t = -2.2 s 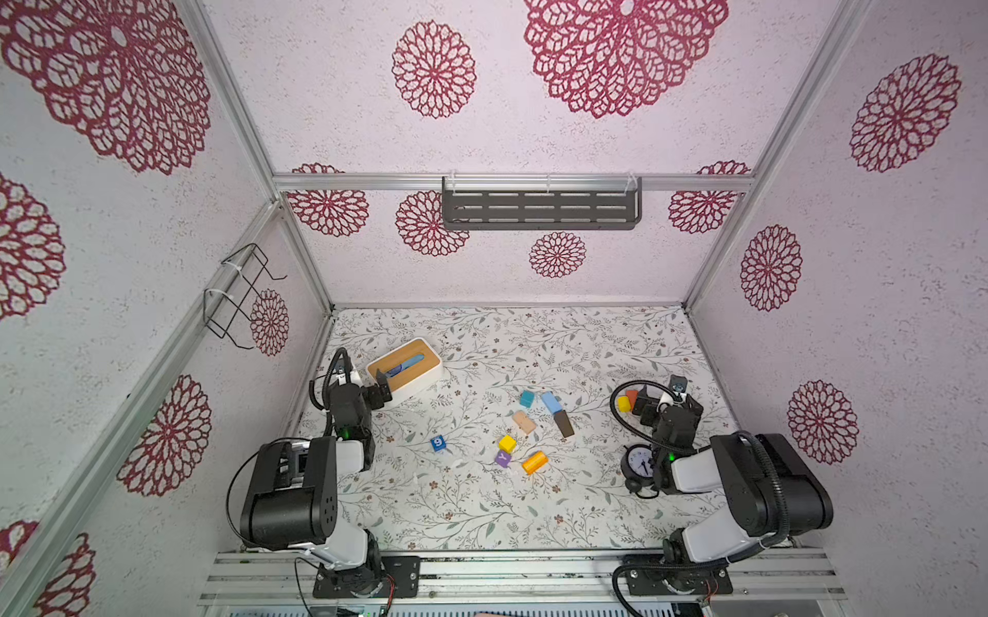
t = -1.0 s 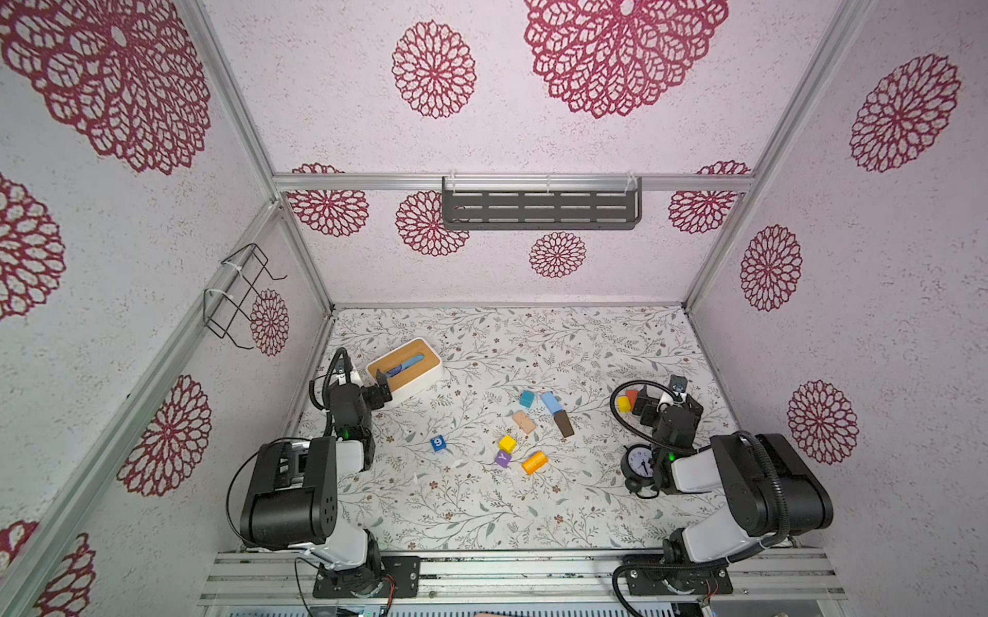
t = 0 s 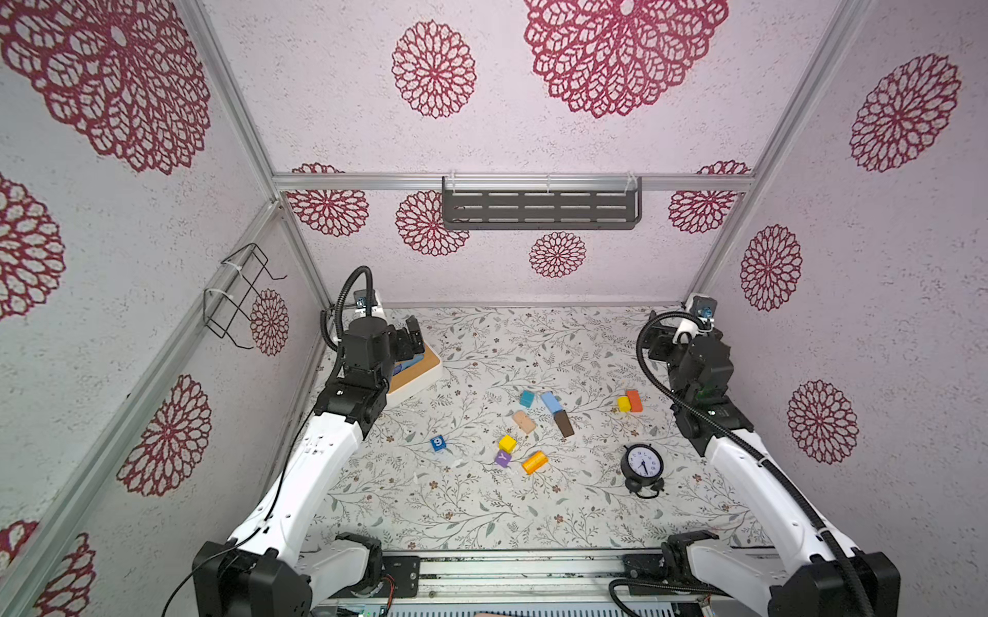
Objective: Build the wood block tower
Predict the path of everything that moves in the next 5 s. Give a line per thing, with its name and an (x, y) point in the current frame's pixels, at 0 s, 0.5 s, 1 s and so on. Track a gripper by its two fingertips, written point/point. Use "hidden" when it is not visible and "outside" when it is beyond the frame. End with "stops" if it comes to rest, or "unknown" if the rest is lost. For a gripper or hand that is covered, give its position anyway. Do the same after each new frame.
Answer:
natural wood block: (523, 421) (523, 421) (523, 421) (523, 421) (523, 421) hidden hidden hidden hidden hidden (516, 387)
robot's left gripper: (369, 327)/(413, 319) (409, 394)/(453, 391) (412, 412)/(455, 404) (419, 421)/(460, 415) (426, 420)/(467, 415) (442, 409)/(476, 403) (422, 415)/(462, 403) (412, 429)/(451, 415) (410, 431)/(449, 416) (434, 413)/(455, 403) (471, 389)/(495, 378)
robot's right gripper: (650, 314)/(692, 320) (598, 379)/(619, 376) (576, 415)/(593, 411) (552, 407)/(573, 399) (547, 404)/(566, 396) (548, 408)/(567, 400) (526, 428)/(543, 416) (520, 437)/(535, 426) (522, 432)/(530, 426) (523, 417)/(531, 412) (515, 392)/(523, 389)

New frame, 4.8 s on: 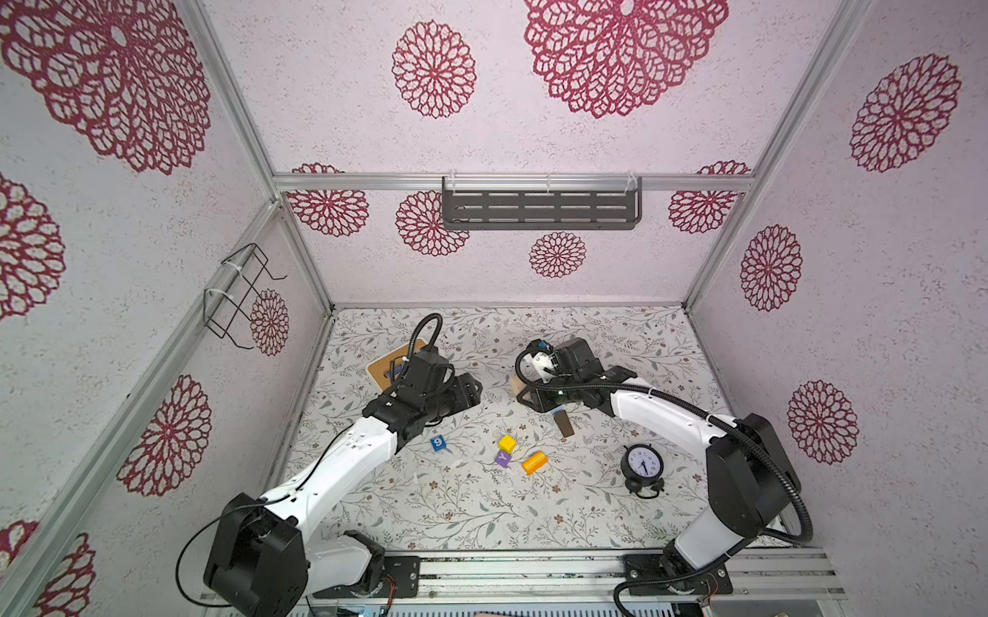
natural wood block: (517, 387) (515, 386) (512, 385) (511, 384) (509, 386) (494, 388) (486, 396) (481, 405) stops
robot's left gripper: (456, 398)/(481, 386) (485, 378)/(507, 368) (498, 374)/(514, 367) (504, 374)/(512, 369) (506, 380)/(512, 377) (494, 375)/(501, 374) (481, 396)/(489, 396) (477, 403)/(483, 403) (476, 406)/(483, 406) (473, 407)/(485, 407) (459, 404)/(492, 403)
robot's right gripper: (519, 398)/(527, 395) (510, 389)/(516, 386) (509, 394)/(515, 392) (508, 388)/(514, 385) (507, 393)/(519, 388) (535, 397)/(553, 395) (552, 398)/(572, 398) (553, 397)/(573, 397) (554, 394)/(575, 394) stops

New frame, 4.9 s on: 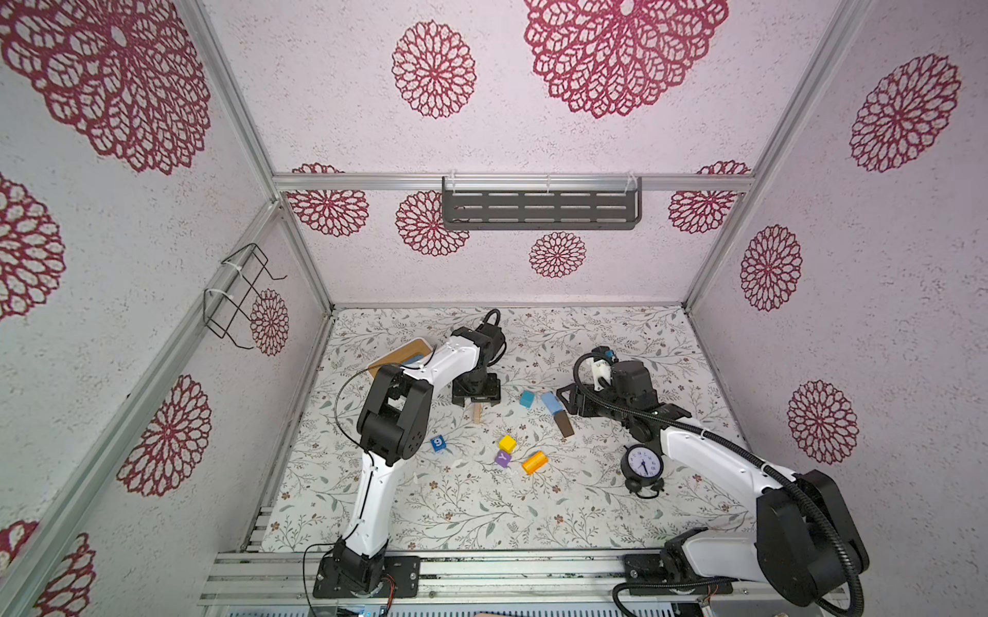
light blue block: (551, 403) (551, 403) (551, 403) (551, 403) (551, 403) hidden hidden (543, 378) (528, 378) (521, 378) (517, 379)
robot's left gripper: (463, 405)/(492, 404) (447, 388)/(486, 384) (430, 418)/(469, 409) (424, 423)/(462, 414) (426, 426)/(463, 415) (429, 422)/(466, 412) (430, 422)/(468, 411) (433, 412)/(467, 399) (466, 387)/(486, 379) (489, 381)/(505, 375) (505, 375)/(517, 370)
robot's right gripper: (558, 393)/(579, 393) (558, 386)/(578, 383) (552, 395)/(569, 390) (544, 405)/(561, 399) (546, 407)/(560, 401) (549, 409)/(559, 405) (549, 408)/(558, 405) (541, 387)/(551, 384) (527, 389)/(535, 386) (518, 388)/(527, 386) (511, 386)/(519, 383)

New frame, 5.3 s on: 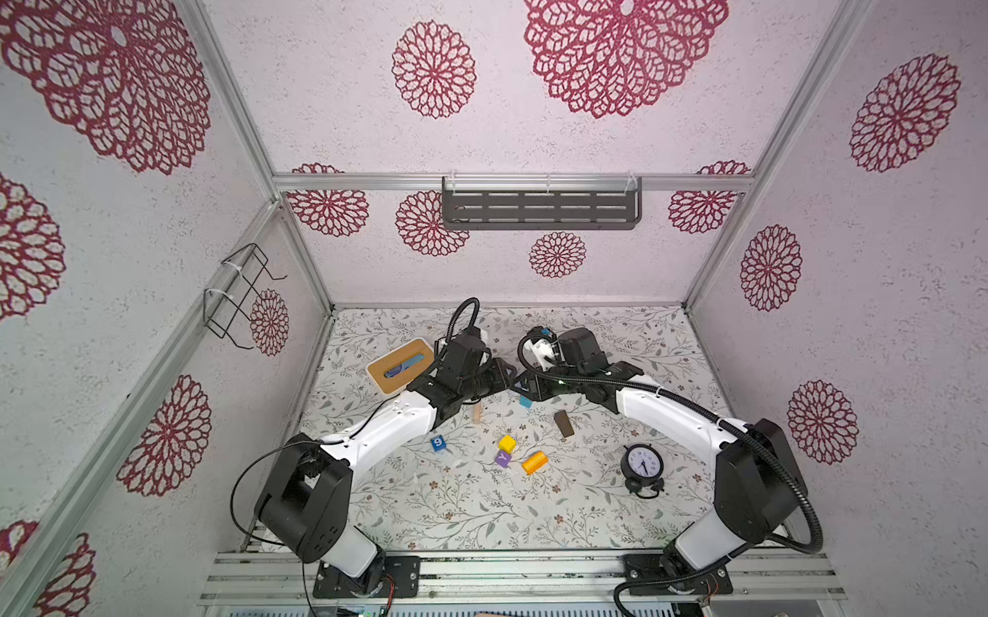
light blue block: (516, 379) (514, 380) (500, 377) (497, 392) (498, 404) stops
robot's left gripper: (508, 375)/(517, 371) (510, 372)/(515, 369) (498, 360)/(505, 358) (496, 386)/(503, 385) (498, 403)/(504, 403) (497, 408)/(504, 409) (495, 406)/(502, 407) (493, 408)/(503, 408) (480, 401)/(515, 404) (450, 371)/(492, 370) (444, 402)/(464, 398)
robot's right gripper: (510, 386)/(517, 384) (507, 390)/(521, 386) (528, 403)/(545, 397) (553, 405)/(571, 403) (557, 408)/(576, 405) (559, 405)/(578, 403) (559, 405)/(577, 404) (557, 403)/(577, 402) (558, 402)/(583, 399) (546, 430)/(574, 418) (541, 423)/(567, 412)

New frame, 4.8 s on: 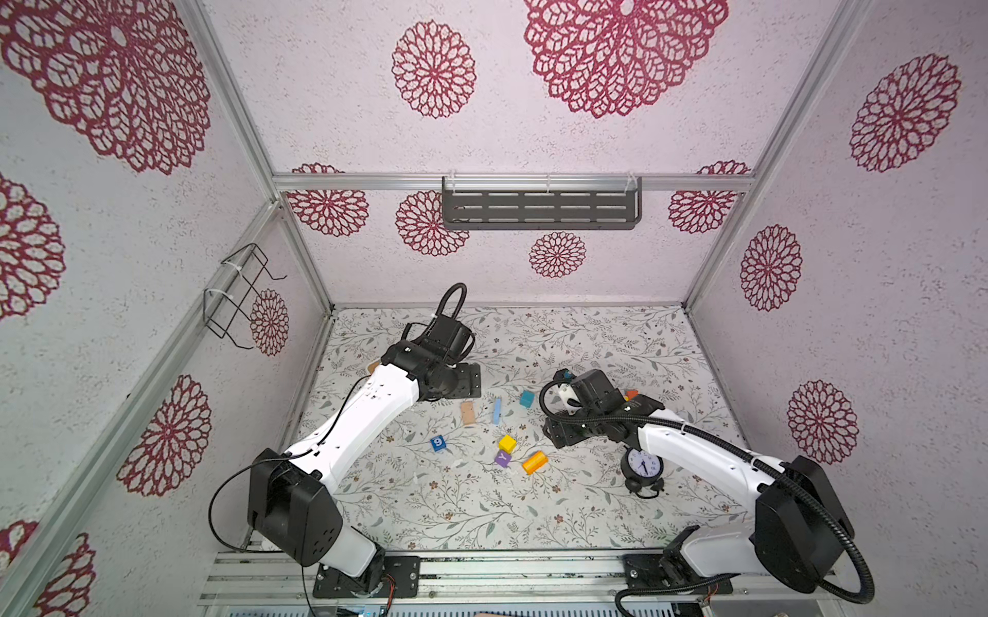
natural wood block: (468, 412) (468, 412) (468, 412) (468, 412) (481, 382) (494, 375) (498, 372) (500, 371) (502, 370) (504, 372) (513, 383)
robot's left gripper: (435, 390)/(474, 386) (452, 402)/(478, 397) (459, 409)/(479, 406) (462, 410)/(474, 409) (476, 377)/(488, 373) (492, 368)/(503, 363) (497, 370)/(507, 365) (493, 370)/(504, 365) (495, 368)/(505, 363) (497, 366)/(507, 361) (464, 382)/(498, 367)
robot's right gripper: (545, 432)/(572, 421) (539, 418)/(567, 408) (545, 411)/(573, 404) (546, 414)/(573, 406) (534, 398)/(550, 395) (504, 386)/(518, 385) (499, 384)/(510, 383) (498, 382)/(507, 382) (499, 380)/(511, 379) (501, 378)/(506, 378) (512, 394)/(517, 393)

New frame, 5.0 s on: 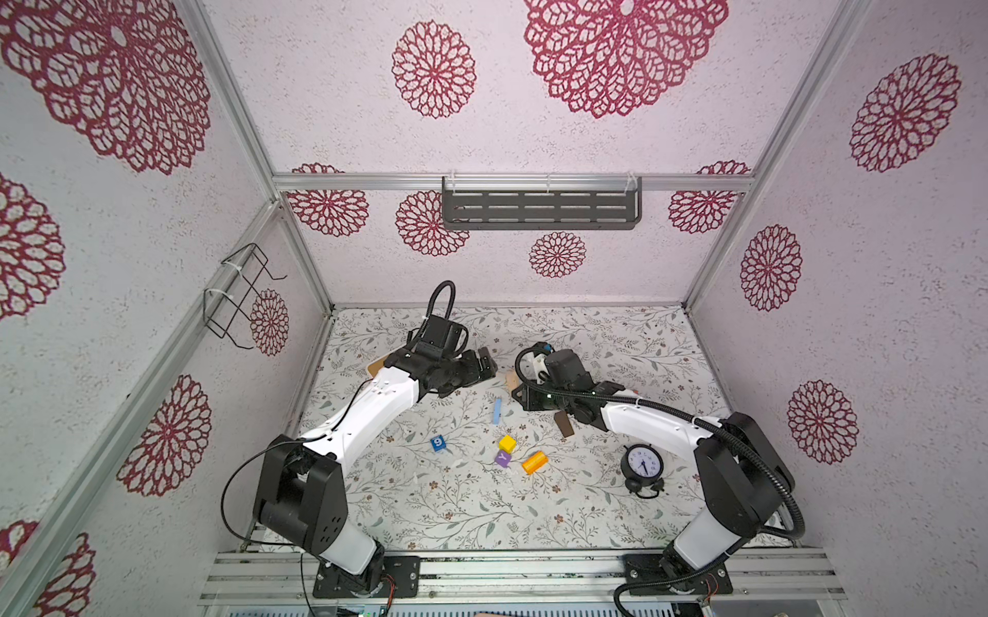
robot's left gripper: (462, 383)/(496, 368) (444, 404)/(480, 391) (436, 417)/(472, 404) (436, 418)/(471, 405) (437, 417)/(472, 404) (436, 418)/(472, 405) (436, 418)/(471, 404) (435, 422)/(470, 408) (433, 420)/(469, 406) stops
robot's right gripper: (513, 395)/(517, 395) (512, 412)/(518, 412) (512, 413)/(518, 414) (518, 416)/(523, 416) (524, 419)/(529, 419) (514, 415)/(520, 415) (510, 418)/(515, 418) (505, 420)/(519, 420) stops

